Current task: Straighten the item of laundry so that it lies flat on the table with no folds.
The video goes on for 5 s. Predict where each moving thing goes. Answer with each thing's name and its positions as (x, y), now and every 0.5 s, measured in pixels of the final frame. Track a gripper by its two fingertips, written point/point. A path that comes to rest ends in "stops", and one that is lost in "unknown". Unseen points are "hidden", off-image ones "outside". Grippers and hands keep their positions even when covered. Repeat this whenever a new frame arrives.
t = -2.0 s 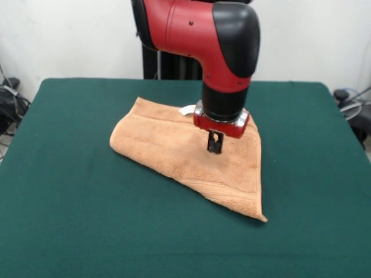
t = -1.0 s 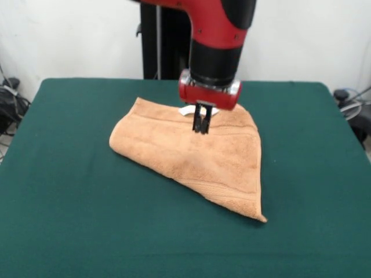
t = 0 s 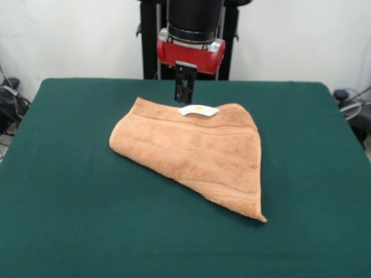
peach towel: (197, 151) (197, 151) (197, 151) (197, 151) (197, 151) (197, 151) (197, 151) (197, 151) (197, 151) (205, 151) (216, 150)
black two-finger gripper: (179, 102)/(188, 104) (183, 109)/(191, 111) (182, 113)/(190, 115) (179, 115)/(187, 117) (183, 119)/(191, 121) (191, 122)/(199, 124) (201, 125)/(209, 126) (211, 129)/(219, 130) (213, 131)/(221, 133) (224, 132)/(232, 133) (240, 131)/(249, 132)

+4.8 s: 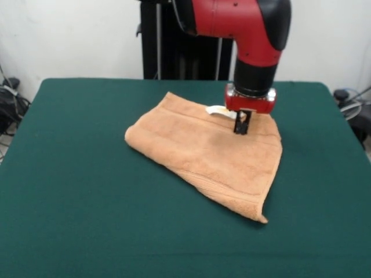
peach towel: (213, 151) (220, 148) stops
black two-finger gripper: (237, 133)/(245, 134) (246, 129)/(254, 130) (249, 123)/(257, 125) (254, 118)/(263, 119) (267, 110)/(275, 111) (272, 101)/(280, 102) (279, 90)/(287, 91) (279, 88)/(288, 89) (265, 98)/(273, 99) (253, 110)/(261, 112) (251, 117)/(259, 119)

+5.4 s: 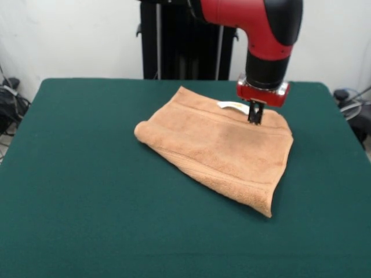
black two-finger gripper: (250, 122)/(258, 124) (251, 127)/(259, 129) (260, 126)/(268, 127) (270, 123)/(278, 125) (268, 120)/(276, 121) (261, 116)/(269, 118) (258, 117)/(267, 118) (253, 127)/(262, 128) (257, 133)/(266, 135) (268, 133)/(276, 135) (274, 126)/(282, 128)

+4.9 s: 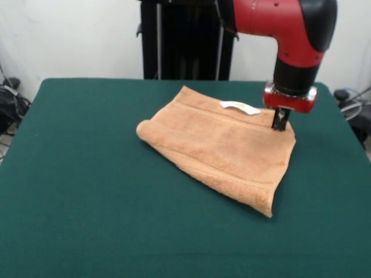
peach towel: (223, 146) (223, 146) (223, 146) (223, 146) (223, 146) (223, 146) (223, 146) (224, 146) (239, 143) (243, 142) (243, 142)
black two-finger gripper: (274, 129)/(282, 130) (272, 115)/(280, 117) (271, 114)/(279, 115) (265, 125)/(272, 127) (263, 136)/(271, 138) (262, 138)/(271, 140) (262, 138)/(271, 140) (273, 136)/(281, 137) (291, 131)/(299, 132) (294, 125)/(302, 127) (294, 116)/(302, 118)

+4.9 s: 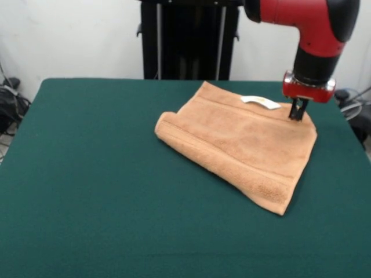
black two-finger gripper: (291, 119)/(299, 120) (304, 109)/(312, 111) (304, 112)/(312, 114) (279, 120)/(287, 122) (266, 128)/(274, 130) (264, 131)/(272, 133) (264, 131)/(272, 133) (264, 131)/(272, 133) (265, 132)/(274, 133) (271, 132)/(279, 134) (274, 133)/(282, 134)

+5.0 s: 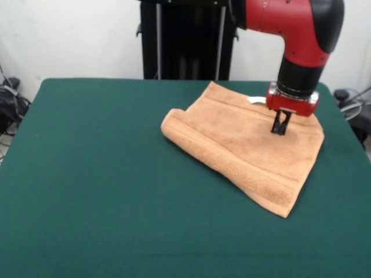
peach towel: (249, 142) (251, 142) (261, 142) (279, 141) (279, 141) (270, 145) (262, 145) (263, 145) (267, 145) stops
black two-finger gripper: (274, 133)/(282, 134) (276, 132)/(284, 134) (288, 131)/(296, 132) (309, 128)/(317, 130) (306, 130)/(314, 131) (284, 129)/(293, 133) (270, 127)/(278, 131) (277, 126)/(286, 129) (301, 124)/(309, 126) (315, 99)/(324, 101) (296, 102)/(304, 104)

